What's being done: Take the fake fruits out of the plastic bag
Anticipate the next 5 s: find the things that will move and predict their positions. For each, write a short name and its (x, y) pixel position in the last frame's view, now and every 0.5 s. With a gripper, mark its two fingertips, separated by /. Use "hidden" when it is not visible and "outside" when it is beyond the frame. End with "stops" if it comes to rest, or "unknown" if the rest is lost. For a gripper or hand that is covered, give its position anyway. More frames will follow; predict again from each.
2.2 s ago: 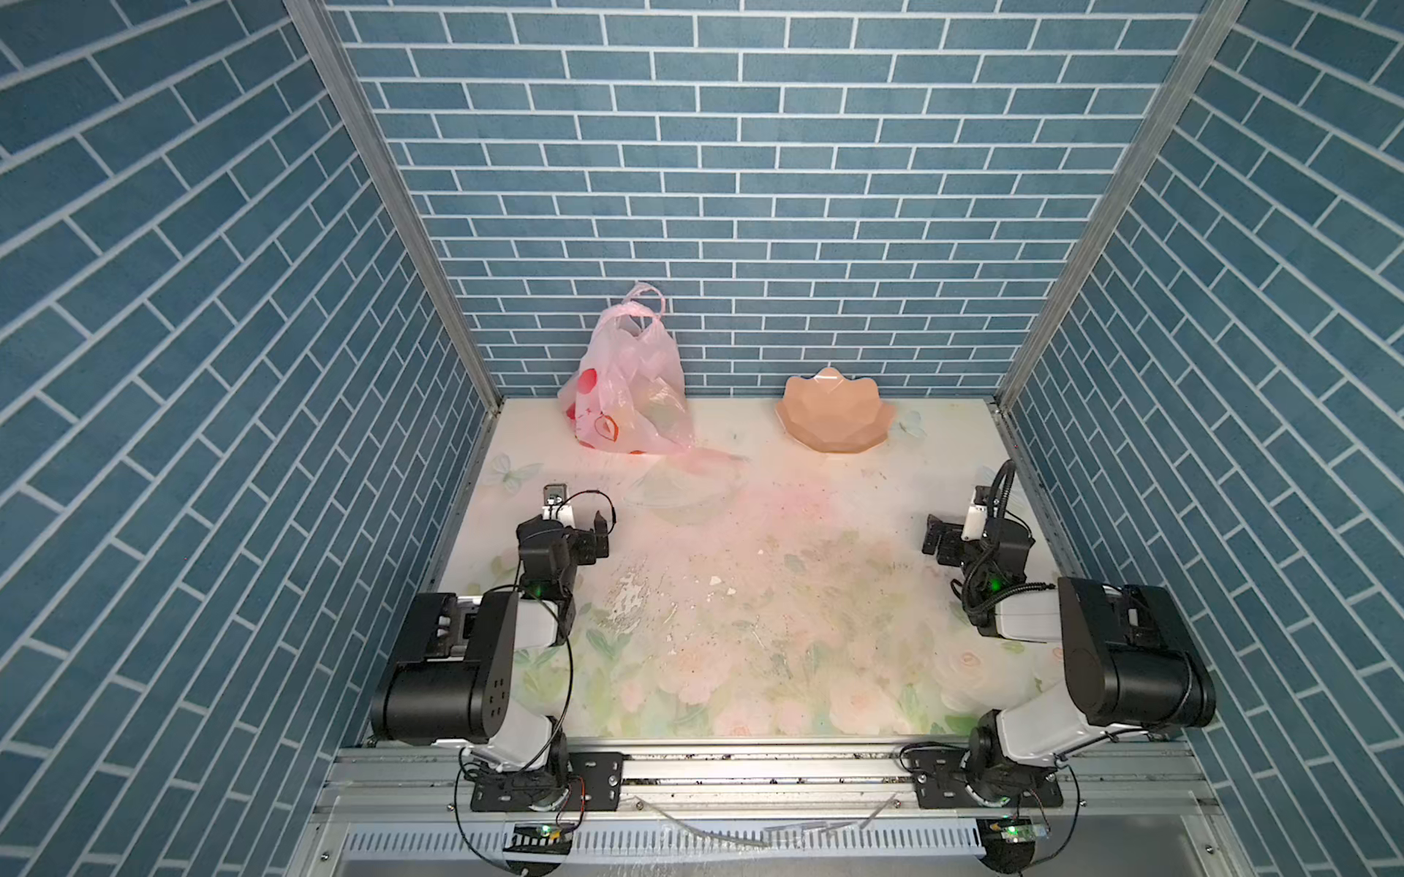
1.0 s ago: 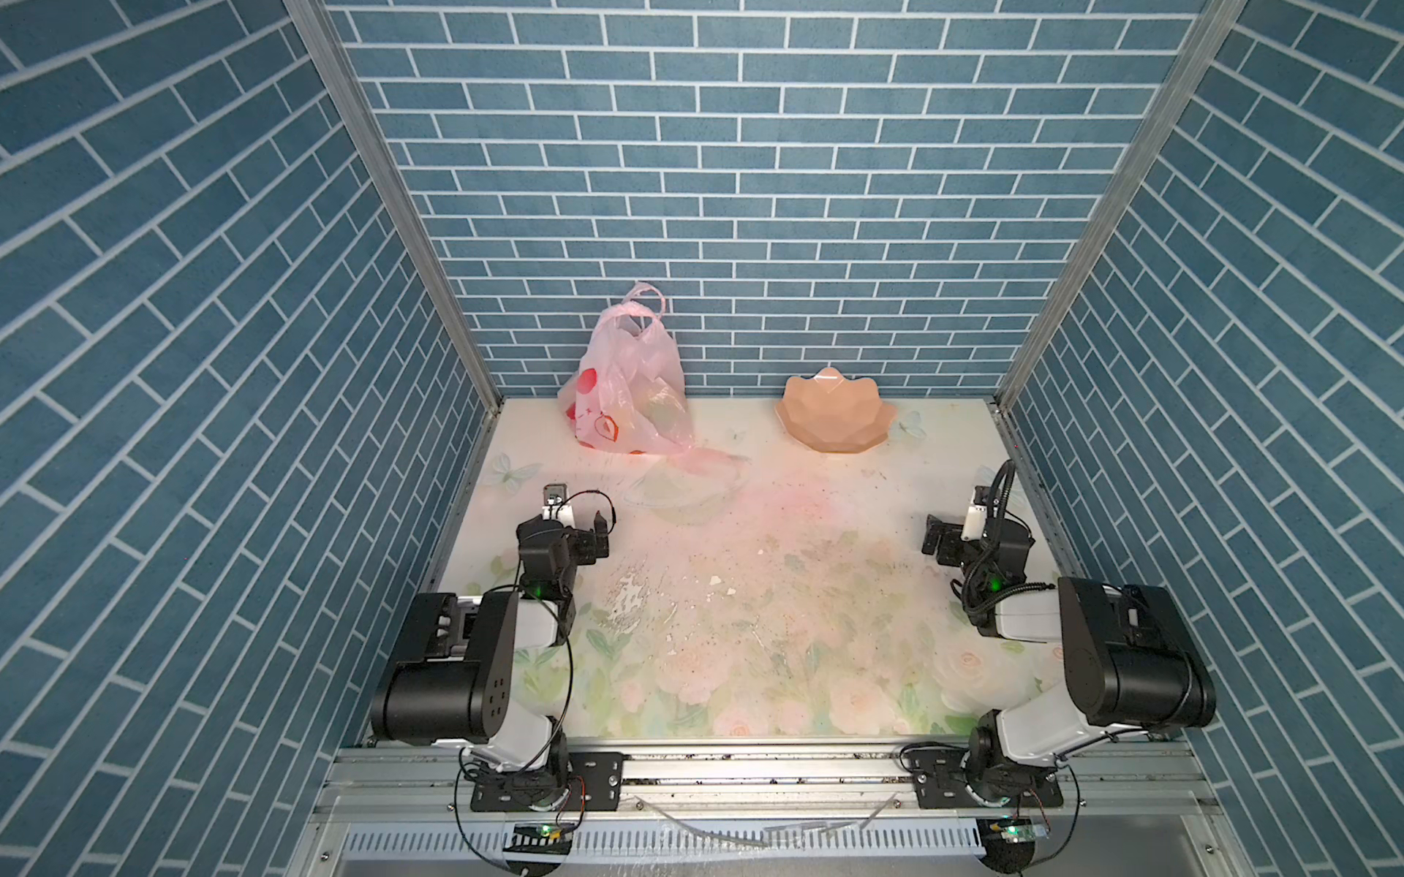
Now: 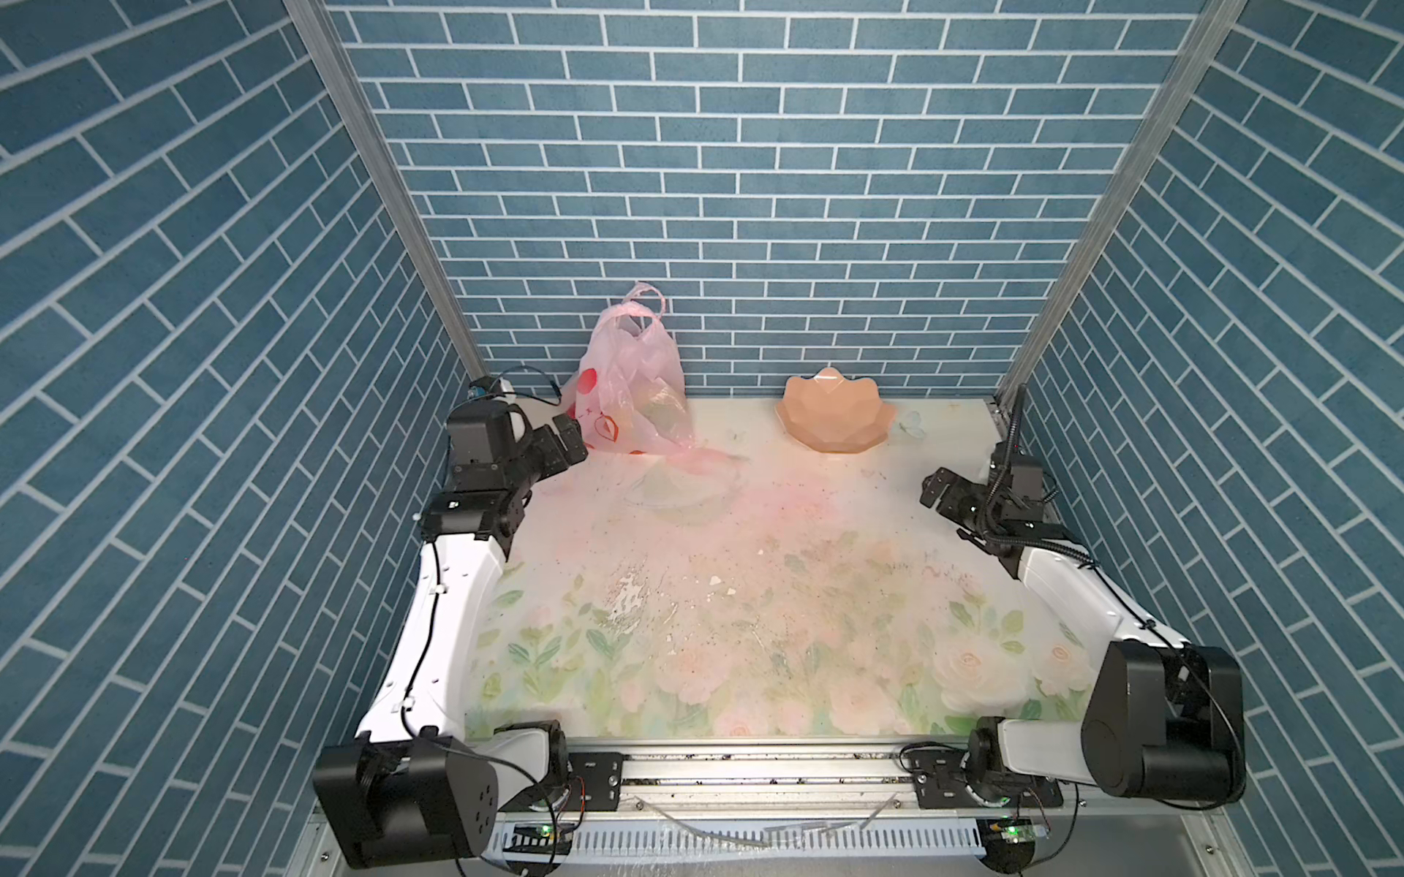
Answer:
peach scalloped bowl: (836, 412) (836, 412) (837, 412) (835, 412) (830, 420) (831, 457) (830, 533) (831, 573) stops
left gripper: (562, 417)/(584, 449) (581, 452)/(596, 482) (581, 463)/(594, 496) (585, 466)/(598, 499) (593, 466)/(606, 499) (597, 465)/(610, 498) (597, 465)/(610, 498) (597, 465)/(610, 498) (597, 464)/(610, 497) (597, 463)/(610, 496) (605, 423)/(614, 453)
right gripper: (921, 487)/(941, 469) (889, 441)/(908, 420) (869, 436)/(885, 419) (864, 437)/(876, 426) (863, 438)/(874, 430) (876, 474)/(887, 464) (887, 549)/(896, 541) (887, 591)/(897, 584) (890, 591)/(903, 581) (897, 585)/(913, 570) (916, 572)/(933, 552)

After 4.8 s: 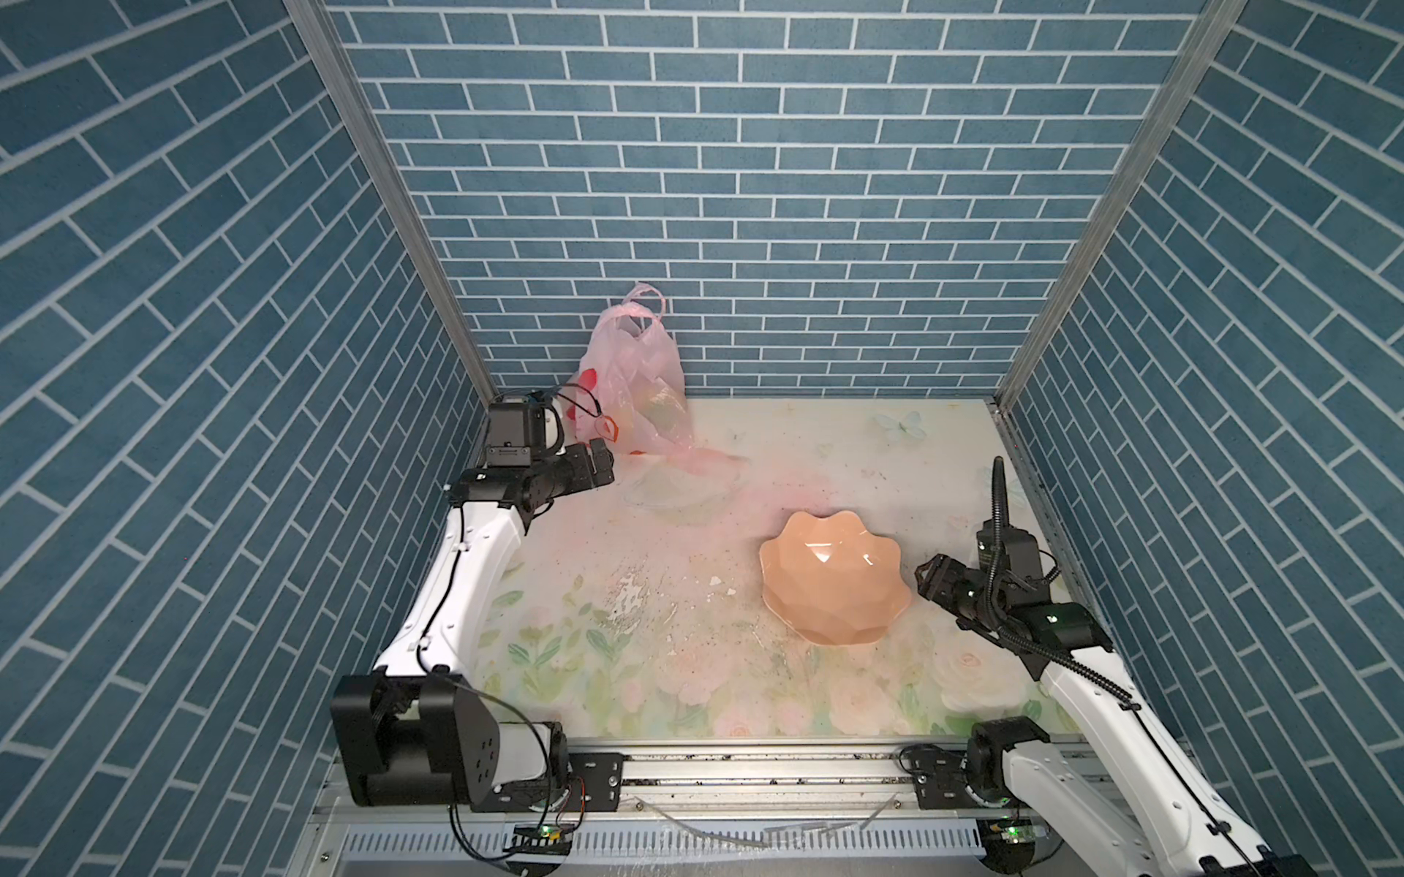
pink plastic bag: (627, 384) (627, 384) (632, 385) (635, 388) (636, 407) (647, 456) (658, 504) (662, 533) (657, 533) stops
left gripper: (601, 441)/(612, 471) (610, 397)/(617, 426) (616, 381)/(619, 402) (615, 387)/(617, 402) (617, 416)/(620, 429) (629, 470)/(635, 480) (642, 524)/(649, 532) (622, 552)/(642, 560) (594, 525)/(612, 545) (608, 501)/(616, 530) (641, 482)/(644, 507)
right gripper: (915, 579)/(932, 559) (918, 562)/(934, 542) (919, 547)/(935, 528) (920, 538)/(936, 518) (908, 536)/(921, 515) (869, 539)/(875, 515) (831, 542)/(830, 515) (769, 566)/(762, 538) (673, 604)/(673, 577) (655, 571)/(656, 542) (670, 564)/(675, 535)

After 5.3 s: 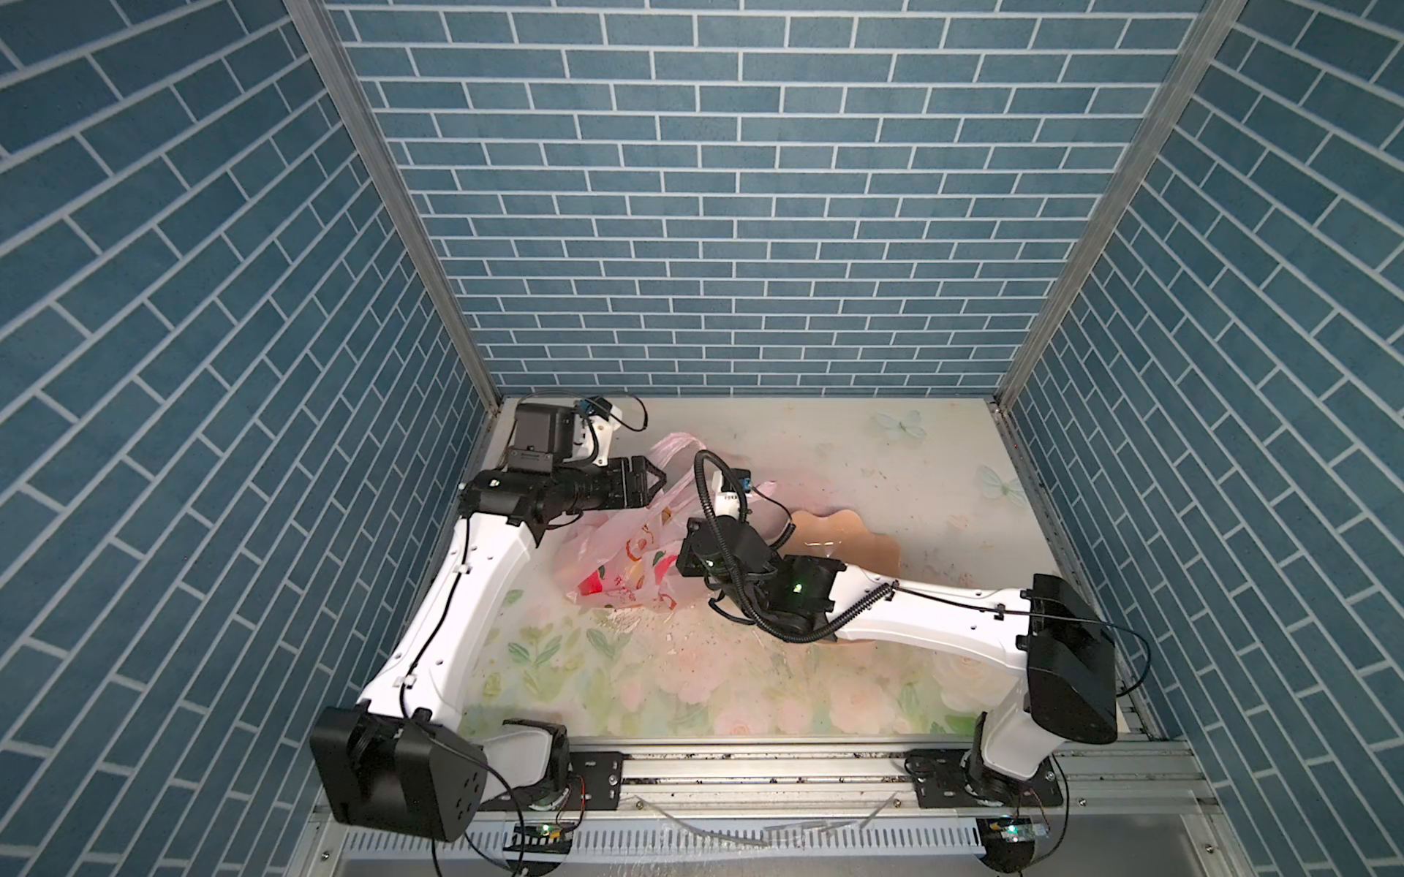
left gripper: (663, 469)/(663, 491) (654, 475)/(654, 487) (609, 473)/(611, 484) (575, 475)/(577, 485) (582, 492)/(579, 512) (618, 516)/(612, 552) (661, 529)/(664, 568) (675, 512)/(689, 529) (671, 500)/(691, 511) (666, 497)/(688, 506) (637, 524)/(653, 531)
right gripper: (680, 559)/(689, 531) (690, 555)/(696, 530) (701, 523)/(704, 505) (709, 487)/(708, 476) (707, 495)/(705, 486) (709, 509)/(707, 500) (711, 509)/(709, 501) (710, 514)/(708, 505) (707, 526)/(705, 518) stops

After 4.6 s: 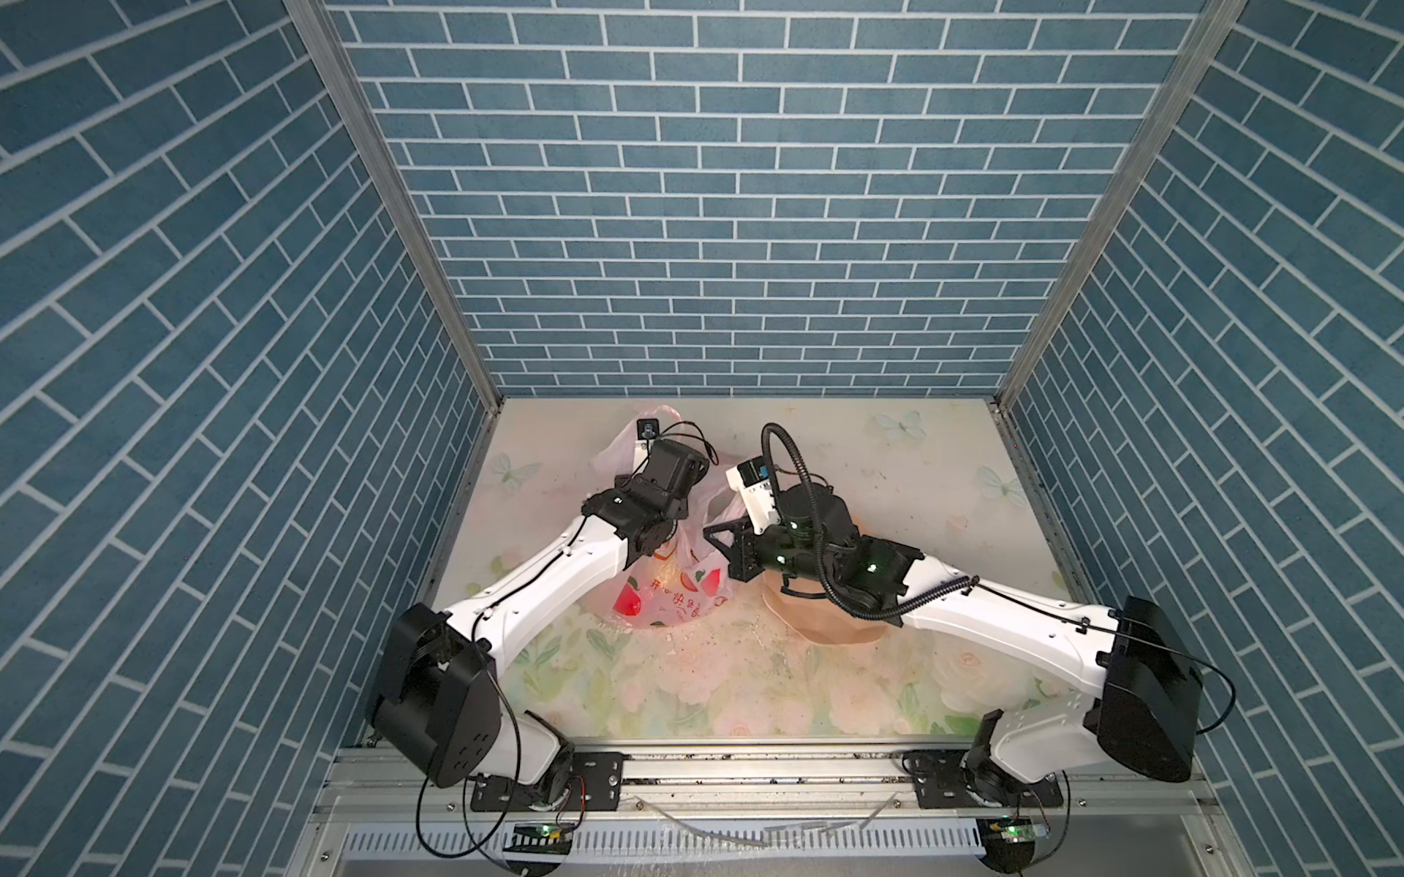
pink plastic bag: (667, 528) (667, 540) (671, 552) (675, 551) (676, 550) (674, 550) (679, 551) (675, 555) (671, 557) (674, 561) (686, 570)
left gripper: (665, 498)/(687, 506) (630, 531)/(644, 537) (605, 577)/(614, 586) (598, 584)/(609, 595) (590, 587)/(602, 605) (567, 589)/(582, 593) (566, 575)/(583, 579) (598, 576)/(612, 597) (600, 578)/(612, 593) (591, 589)/(600, 598) (587, 593)/(596, 602)
right gripper: (706, 535)/(704, 526) (712, 537)/(710, 528) (727, 557)/(723, 548) (739, 528)/(735, 517) (698, 538)/(693, 516) (660, 540)/(658, 514) (617, 581)/(612, 561) (608, 599)/(601, 580) (611, 601)/(605, 586) (637, 611)/(632, 601) (697, 639)/(690, 628)

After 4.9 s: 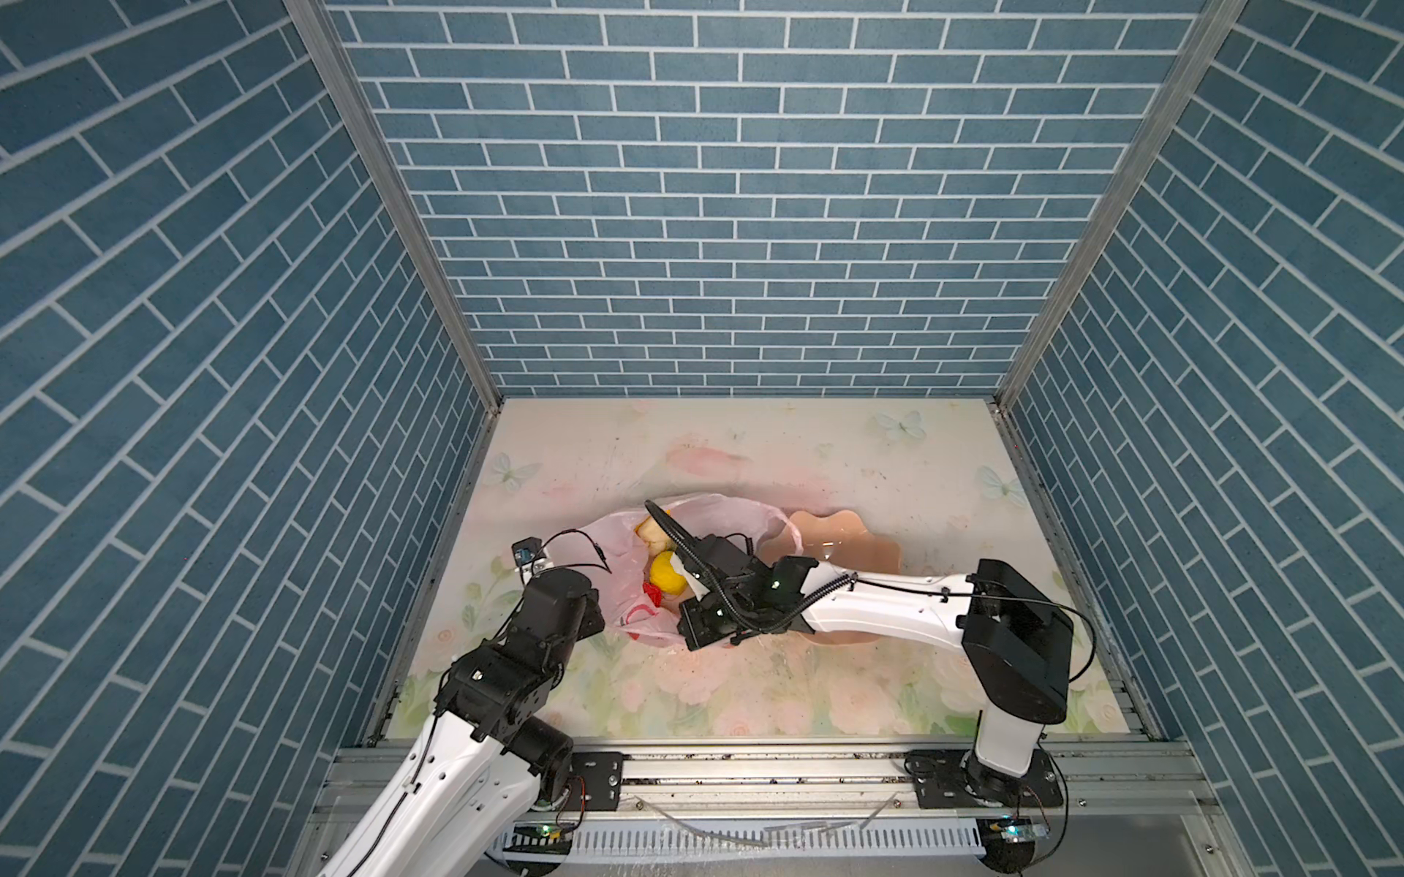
left gripper: (588, 592)/(597, 601) (586, 596)/(594, 605) (590, 593)/(599, 602) (590, 594)/(598, 602) (585, 596)/(594, 605) (583, 597)/(592, 607) (595, 583)/(605, 599) (608, 563)/(619, 583) (599, 564)/(608, 579) (590, 581)/(597, 593) (588, 595)/(595, 606)
right gripper: (687, 638)/(680, 627) (724, 640)/(717, 629) (682, 582)/(675, 565) (670, 546)/(664, 528) (679, 525)/(673, 510) (674, 523)/(667, 508) (635, 553)/(628, 536) (612, 554)/(608, 538) (611, 561)/(605, 549) (672, 593)/(663, 582) (723, 630)/(714, 618)

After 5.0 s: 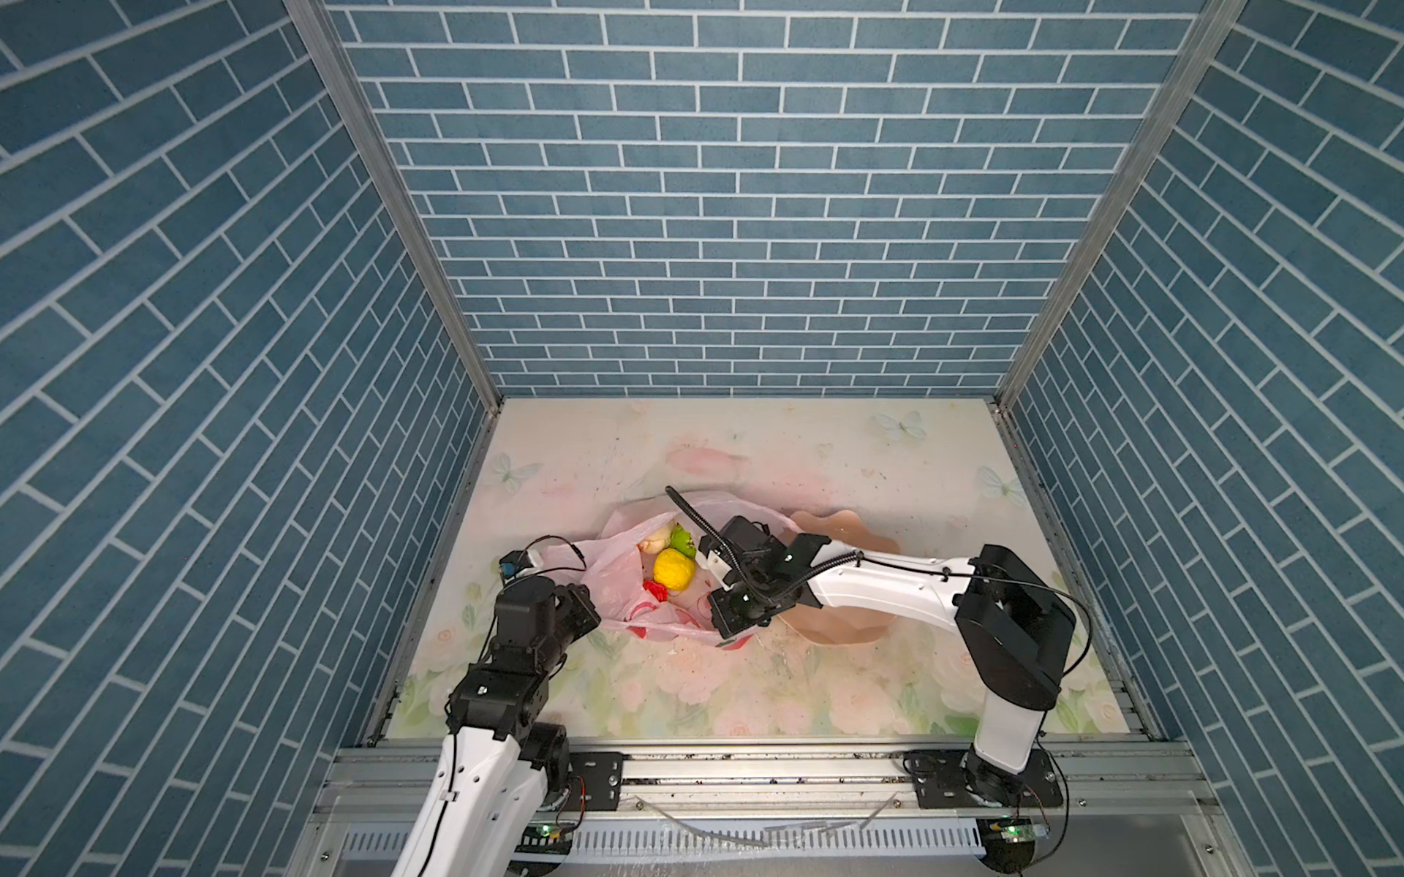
yellow fake lemon: (671, 568) (671, 568) (671, 568) (672, 569) (673, 570) (673, 570) (674, 569) (676, 564) (679, 560) (700, 535) (758, 469)
left gripper: (588, 594)/(594, 605) (591, 607)/(597, 618) (592, 618)/(599, 629) stops
right gripper: (724, 631)/(715, 620) (708, 606)/(698, 588) (688, 587)/(678, 561) (667, 582)/(661, 552) (659, 581)/(655, 550) (658, 581)/(656, 551) (664, 580)/(661, 551) (668, 577)/(664, 548) (673, 574)/(667, 544) (695, 552)/(690, 520) (754, 490)/(751, 454)

